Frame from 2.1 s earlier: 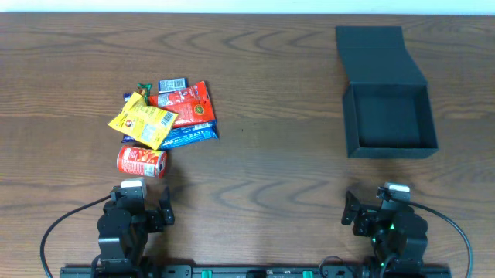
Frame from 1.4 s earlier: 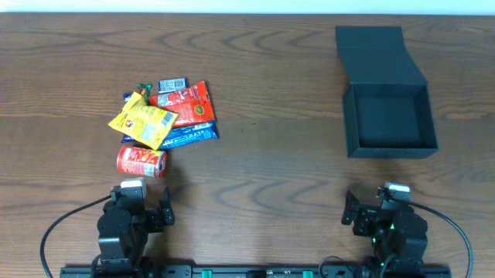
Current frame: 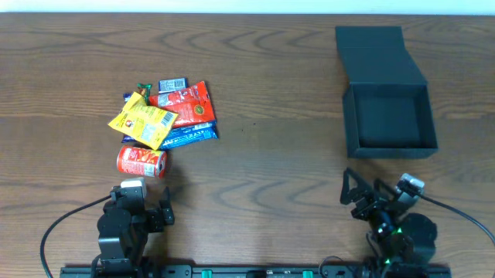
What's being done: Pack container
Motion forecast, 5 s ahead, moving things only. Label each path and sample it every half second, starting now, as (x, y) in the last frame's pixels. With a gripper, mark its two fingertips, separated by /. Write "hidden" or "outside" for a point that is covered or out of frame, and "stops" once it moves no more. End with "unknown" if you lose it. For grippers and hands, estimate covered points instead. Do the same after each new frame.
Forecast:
dark box with open lid: (385, 94) (385, 94) (385, 94) (385, 94) (329, 89) (282, 88) (269, 94) (261, 97) (259, 94) (258, 91) (257, 90)
robot's right gripper: (348, 171)/(374, 181) (343, 124)/(375, 132) (351, 96)/(383, 99) (332, 124)/(358, 121) (309, 126)/(309, 126) (236, 112)/(236, 112) (214, 119)/(241, 124) (242, 94)/(282, 97) (291, 103)/(322, 106) (298, 121)/(298, 121) (294, 113)/(294, 113)

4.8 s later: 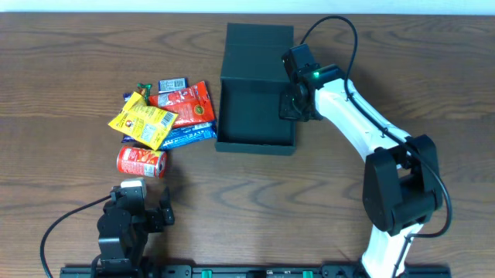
yellow snack bag: (144, 121) (144, 121) (144, 121) (144, 121) (144, 121) (144, 121) (144, 121) (144, 121) (146, 122) (139, 107) (151, 94)
robot's left gripper: (131, 192)/(168, 191) (131, 192)/(168, 191) (131, 192)/(168, 191) (132, 192)/(169, 190) (158, 185)/(181, 177) (132, 147)/(169, 143) (139, 91)/(175, 90) (138, 114)/(171, 103) (140, 131)/(170, 115) (147, 114)/(152, 111) (161, 77)/(165, 76)
robot's right gripper: (294, 114)/(294, 114) (278, 114)/(312, 117) (291, 88)/(334, 86) (319, 147)/(365, 140) (310, 174)/(351, 163) (299, 126)/(340, 112) (293, 82)/(334, 62) (307, 76)/(349, 58) (307, 79)/(348, 64) (307, 80)/(348, 65) (336, 66)/(378, 62)

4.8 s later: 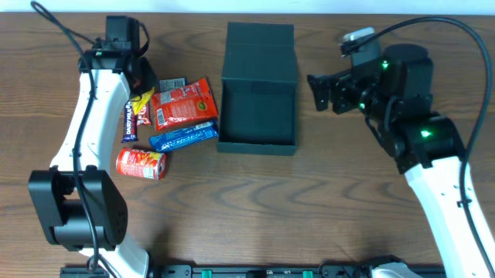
yellow snack bag: (135, 90) (185, 102) (235, 113) (241, 119) (241, 121) (241, 119) stops
red snack bag: (184, 104) (184, 104) (184, 104) (184, 104) (184, 104) (184, 104) (184, 105) (185, 106) (184, 106) (183, 106) (188, 87)
robot's left gripper: (136, 85)/(141, 83) (226, 82)/(231, 83) (247, 111)/(251, 112) (238, 108)/(259, 114) (248, 124)/(249, 124) (246, 134)/(248, 134) (242, 112)/(246, 113) (157, 86)/(194, 86) (167, 112)/(199, 108) (180, 114)/(187, 112) (175, 99)/(180, 97)
robot's right gripper: (311, 76)/(353, 62) (369, 63)/(411, 68) (370, 68)/(411, 73) stops

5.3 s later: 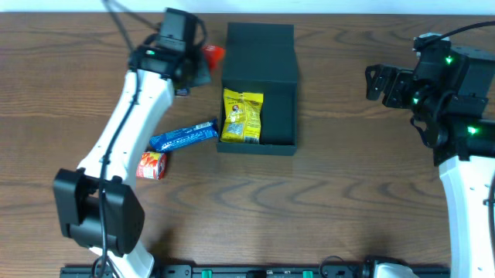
red snack bag: (196, 66) (249, 110) (249, 118) (247, 122) (251, 121) (263, 121) (275, 122) (275, 122) (275, 122) (275, 121) (262, 112)
robot's left gripper: (195, 73)/(200, 72) (243, 102)/(245, 105) (242, 116)/(242, 118) (235, 98)/(240, 131) (241, 73)/(247, 86) (263, 108)/(265, 110) (261, 108)/(282, 114) (261, 120)/(284, 121) (262, 116)/(285, 117) (270, 116)/(271, 116) (262, 96)/(262, 96)
robot's right gripper: (368, 69)/(408, 75) (366, 73)/(408, 76) (366, 76)/(407, 79) (366, 76)/(407, 79) (366, 77)/(407, 79) (365, 80)/(406, 83) stops

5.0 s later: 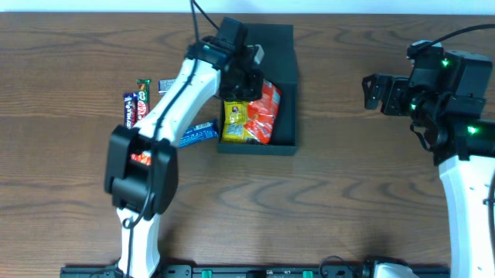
red snack bag: (262, 112) (244, 112) (247, 117) (248, 117) (260, 119) (272, 120) (272, 120) (272, 120) (270, 120) (258, 120) (251, 119)
robot's left gripper: (262, 96)/(262, 96) (243, 94)/(244, 94) (235, 109)/(239, 109) (224, 107)/(232, 106) (237, 82)/(238, 82) (258, 100)/(272, 102) (254, 121)/(276, 122) (257, 119)/(278, 120) (267, 118)/(268, 118) (248, 99)/(249, 99) (238, 99)/(239, 100)

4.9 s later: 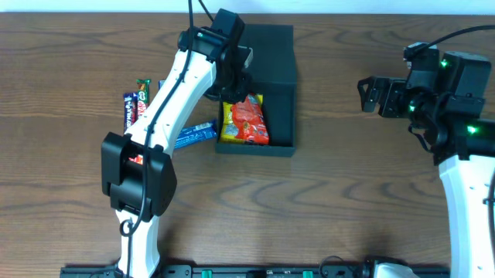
red snack bag: (249, 119) (259, 119) (266, 120) (266, 120) (267, 120) (270, 121) (273, 122) (260, 116) (243, 117) (236, 116) (235, 116)
robot's left gripper: (239, 99)/(239, 99) (238, 99)/(238, 99) (240, 100)/(244, 101) (231, 106)/(266, 101) (241, 119)/(275, 112) (254, 122)/(286, 114) (270, 118)/(273, 117) (258, 110)/(260, 110) (242, 114)/(243, 115) (228, 116)/(239, 118) (223, 116)/(239, 120)

